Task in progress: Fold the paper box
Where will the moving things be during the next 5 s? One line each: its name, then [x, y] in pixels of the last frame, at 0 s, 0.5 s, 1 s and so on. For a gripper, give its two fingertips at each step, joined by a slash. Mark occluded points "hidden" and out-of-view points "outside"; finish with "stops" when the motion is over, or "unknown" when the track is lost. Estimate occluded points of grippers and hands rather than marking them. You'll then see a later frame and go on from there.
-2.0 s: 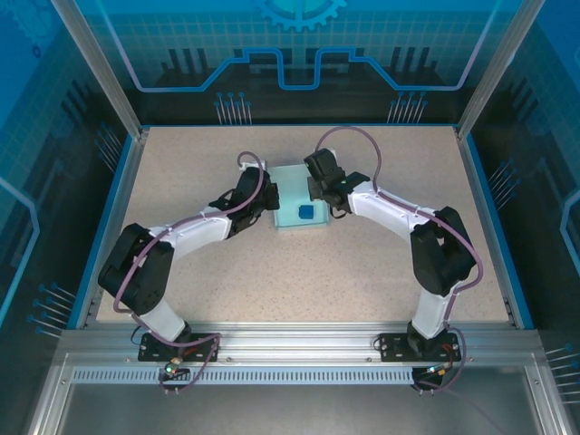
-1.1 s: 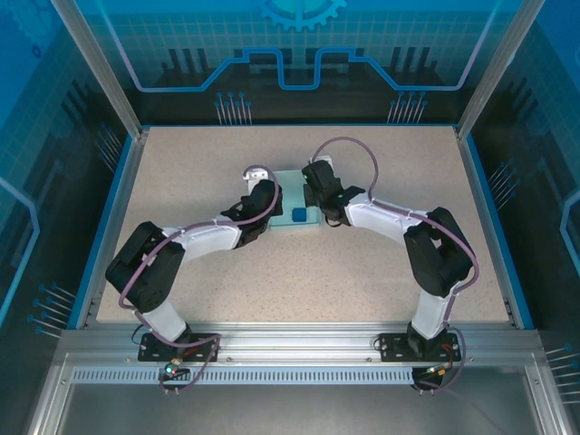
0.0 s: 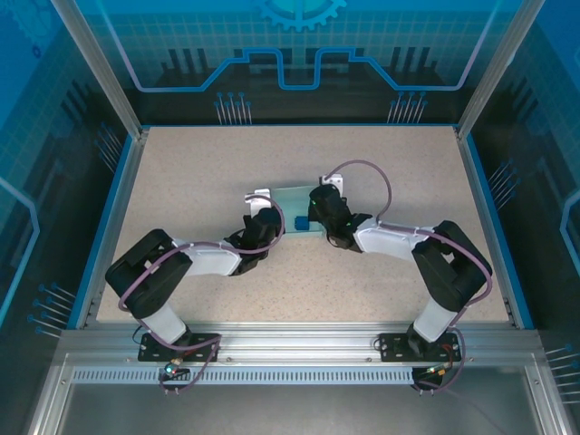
mint green paper box: [295, 212] [297, 217] [297, 217] [296, 217] [295, 215] [294, 213] [293, 210] [295, 208] [301, 206] [304, 198] [305, 200]
small blue block: [302, 223] [302, 226] [300, 227] [299, 227] [300, 227] [300, 226] [301, 226] [303, 224] [309, 222] [316, 214] [317, 217]
robot's left gripper: [269, 206]/[269, 206] [268, 213]/[268, 213] [266, 216]/[269, 216] [258, 222]/[266, 222] [254, 218]/[270, 218] [241, 210]/[259, 211] [247, 193]/[267, 199] [264, 192]/[272, 196] [269, 196]/[271, 197] stops
robot's right gripper: [321, 198]/[322, 198] [321, 205]/[321, 205] [321, 210]/[322, 210] [325, 212]/[325, 212] [324, 212]/[324, 212] [322, 208]/[323, 208] [323, 203]/[323, 203] [325, 200]/[325, 200] [330, 201]/[342, 198] [339, 214]/[352, 212] [329, 210]/[338, 209]

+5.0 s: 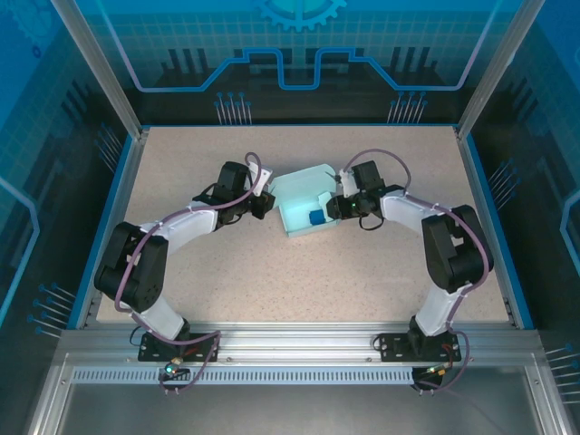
robot's right gripper: [329, 210]/[338, 209] [333, 209]/[335, 209] [334, 210]/[335, 209] [333, 209]/[337, 208] [332, 209]/[335, 209] [334, 209]/[335, 209] [333, 212]/[343, 210] [335, 200]/[348, 196] [330, 184]/[341, 177] [331, 182]/[332, 182] [327, 189]/[327, 189]

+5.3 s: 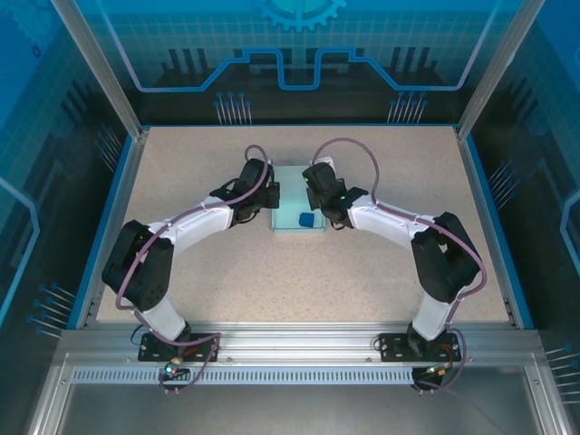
mint green paper box: [298, 199] [299, 202] [295, 210] [295, 218] [295, 223] [294, 227] stops
small blue block: [306, 219] [307, 218] [304, 226] [303, 231] [303, 233] [302, 235] [301, 237] [303, 236] hidden hidden hidden
robot's left gripper: [271, 191]/[271, 191] [272, 196]/[272, 196] [268, 205]/[268, 205] [267, 212]/[267, 212] [266, 217]/[266, 217] [264, 222]/[264, 222] [257, 223]/[266, 223] [250, 226]/[268, 226] [248, 230]/[270, 232] [256, 181]/[275, 182] [285, 196]/[298, 197]
robot's right gripper: [324, 188]/[324, 188] [323, 191]/[323, 191] [320, 200]/[320, 200] [320, 210]/[320, 210] [320, 215]/[320, 215] [319, 222]/[319, 222] stops

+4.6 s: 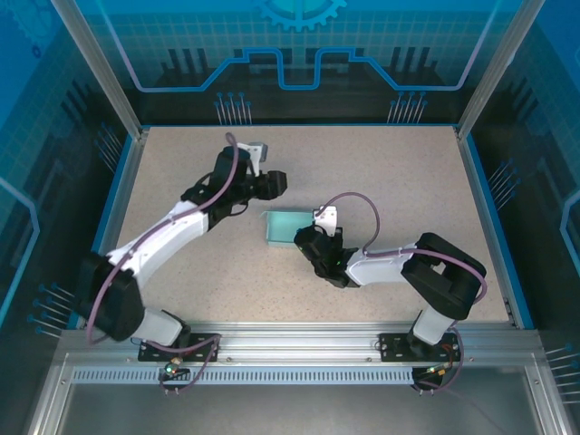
robot's left gripper: [266, 178]/[283, 179] [286, 200]/[298, 201] [292, 219]/[303, 221] [292, 224]/[303, 225] [292, 226]/[302, 227] [291, 229]/[301, 230] [273, 206]/[290, 207] [270, 206]/[285, 206] [275, 225]/[286, 224] stops
robot's right gripper: [321, 221]/[321, 221] [321, 220]/[321, 220] [321, 223]/[324, 223] [329, 229]/[340, 228] [323, 215]/[337, 212] [311, 219]/[325, 216] [319, 214]/[334, 210] [313, 248]/[330, 248] [312, 234]/[326, 238] [313, 240]/[324, 244] [315, 238]/[318, 240]

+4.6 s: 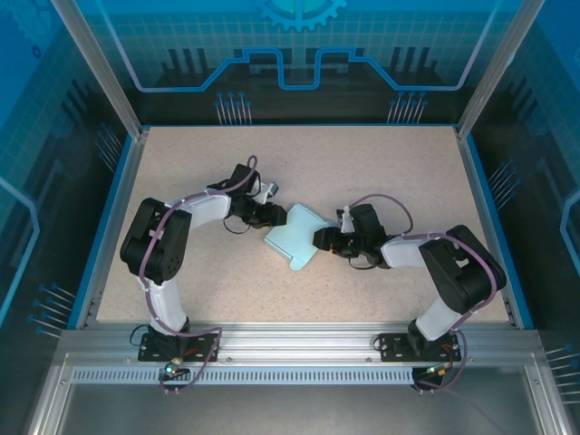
mint green paper box: [297, 236] [303, 234] [309, 233] [315, 231] [312, 227] [312, 225] [312, 225] [313, 224] [316, 226] [312, 227] [308, 228]
robot's left gripper: [277, 224]/[286, 223] [278, 225]/[285, 224] [289, 229]/[295, 228] [296, 231]/[305, 230] [296, 225]/[306, 223] [267, 210]/[285, 210] [290, 227]/[311, 245] [299, 229]/[314, 246] [303, 230]/[312, 241] [293, 226]/[299, 236] [289, 230]/[293, 241]
robot's right gripper: [313, 240]/[324, 244] [316, 238]/[317, 238] [320, 227]/[320, 228] [326, 224]/[327, 225] [320, 217]/[321, 218] [318, 214]/[319, 215] [316, 214]/[317, 214] [317, 213]/[318, 214] [322, 213]/[327, 216] [336, 200]/[349, 197] [336, 210]/[344, 201]

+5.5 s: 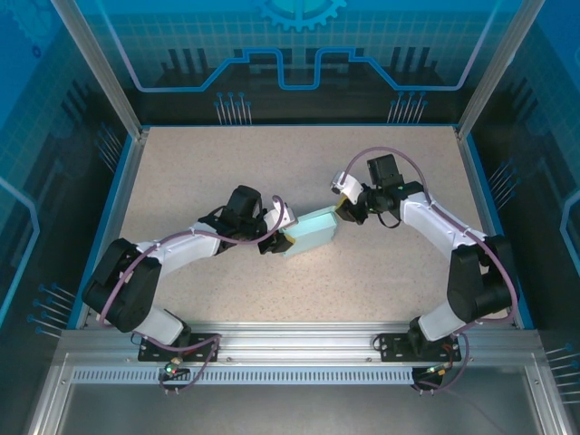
robot's left gripper: [289, 229]/[293, 241] [289, 228]/[293, 240] [289, 228]/[293, 239] [289, 227]/[293, 238] [286, 222]/[293, 239] [275, 208]/[292, 226] [268, 228]/[279, 234] [273, 226]/[279, 230] [273, 225]/[279, 228] [276, 228]/[278, 228] [278, 228]/[278, 228]
robot's right gripper: [337, 210]/[339, 206] [336, 210]/[336, 209] [335, 210]/[335, 210] [336, 213]/[336, 213] [335, 217]/[335, 217] stops

